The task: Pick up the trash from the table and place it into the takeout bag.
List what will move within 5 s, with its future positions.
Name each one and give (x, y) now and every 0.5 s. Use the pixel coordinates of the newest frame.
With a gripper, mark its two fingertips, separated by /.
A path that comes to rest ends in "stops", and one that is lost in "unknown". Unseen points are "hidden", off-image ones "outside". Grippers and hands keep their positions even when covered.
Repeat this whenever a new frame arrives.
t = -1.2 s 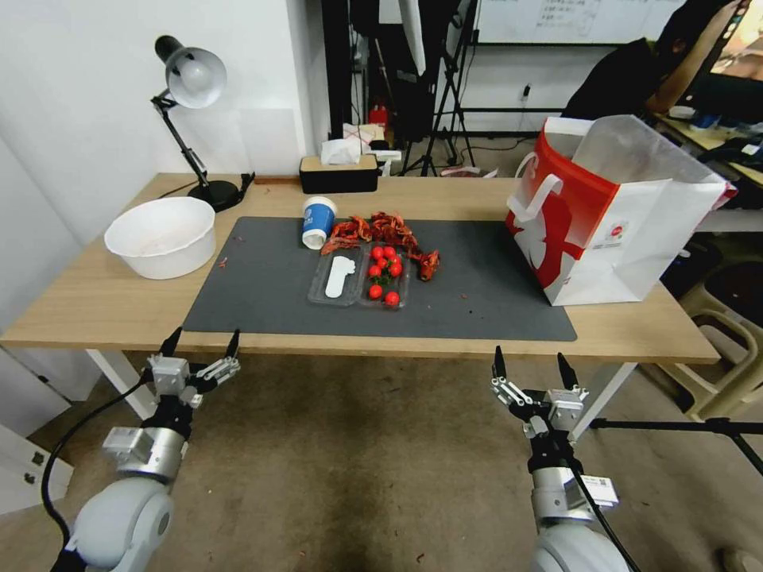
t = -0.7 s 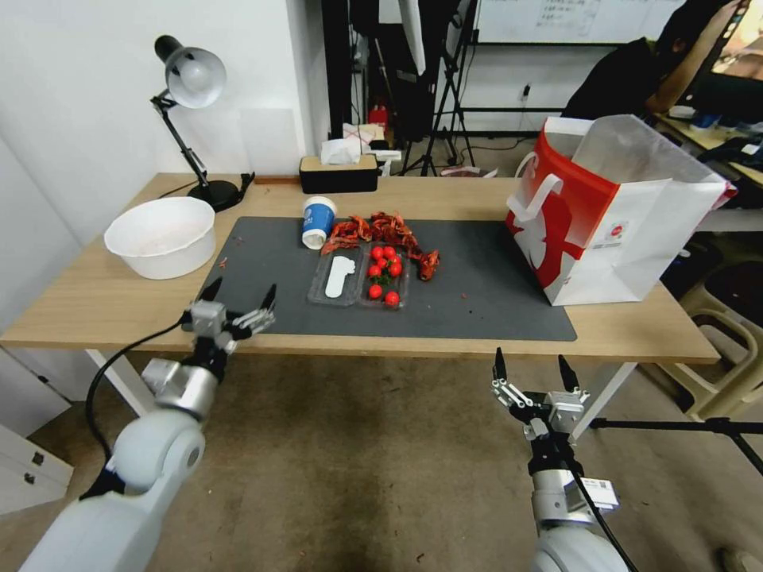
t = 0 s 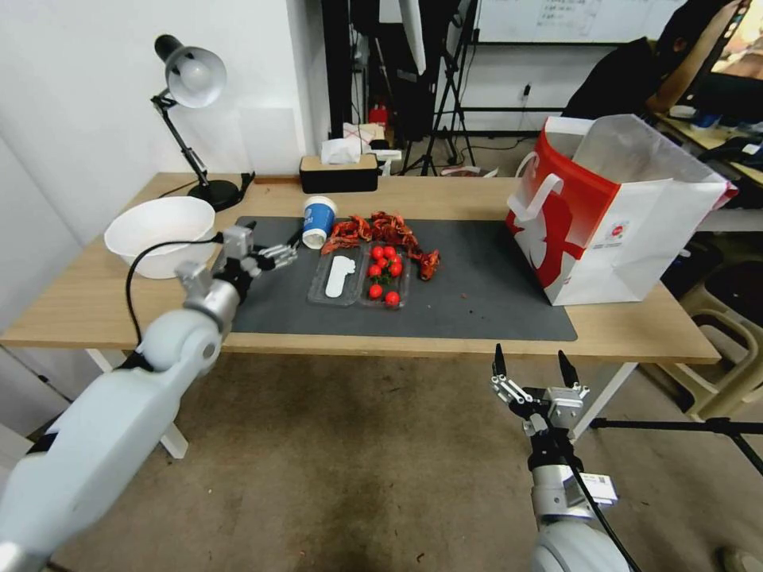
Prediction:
blue and white paper cup: (318, 222) (318, 222) (318, 222) (316, 220) (321, 206) (398, 153) (552, 94) (627, 111) (621, 130) hidden hidden
robot's left gripper: (256, 223)/(301, 231) (291, 209)/(331, 214) (294, 215)/(332, 219) (301, 220)/(327, 223) (314, 216)/(320, 217) (382, 153)/(383, 153) (550, 97)/(551, 97) (621, 114)/(622, 114) (611, 134)/(616, 136) (590, 127)/(628, 141) (504, 114)/(554, 127)

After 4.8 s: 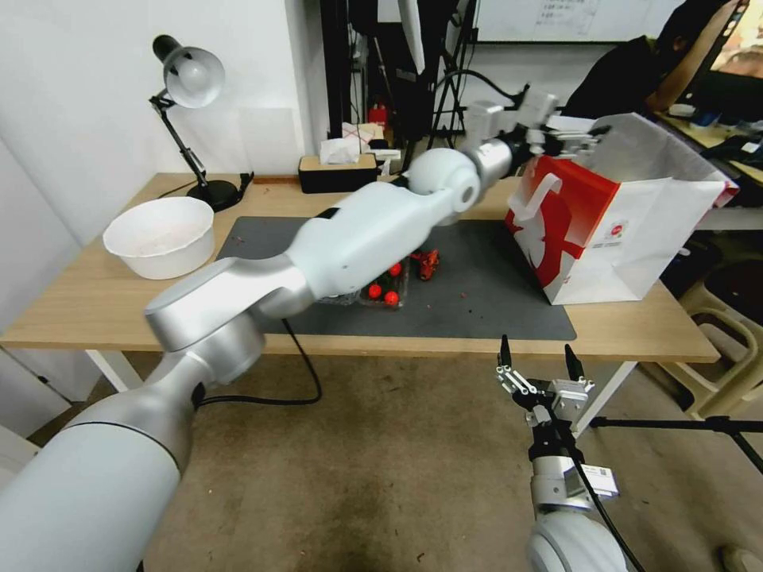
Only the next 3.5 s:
robot's left gripper: (560, 110)/(615, 126) (415, 139)/(457, 151) (332, 174)/(371, 182) (263, 207)/(307, 215) (227, 252)/(277, 262) (176, 299)/(231, 302) (167, 325)/(224, 327) (170, 328)/(227, 331)
robot's right gripper: (568, 344)/(507, 335) (567, 343)/(507, 334) (564, 341)/(504, 333) (560, 343)/(500, 335) (558, 346)/(497, 338) (555, 346)/(495, 339) (550, 348)/(491, 342) (548, 348)/(489, 343)

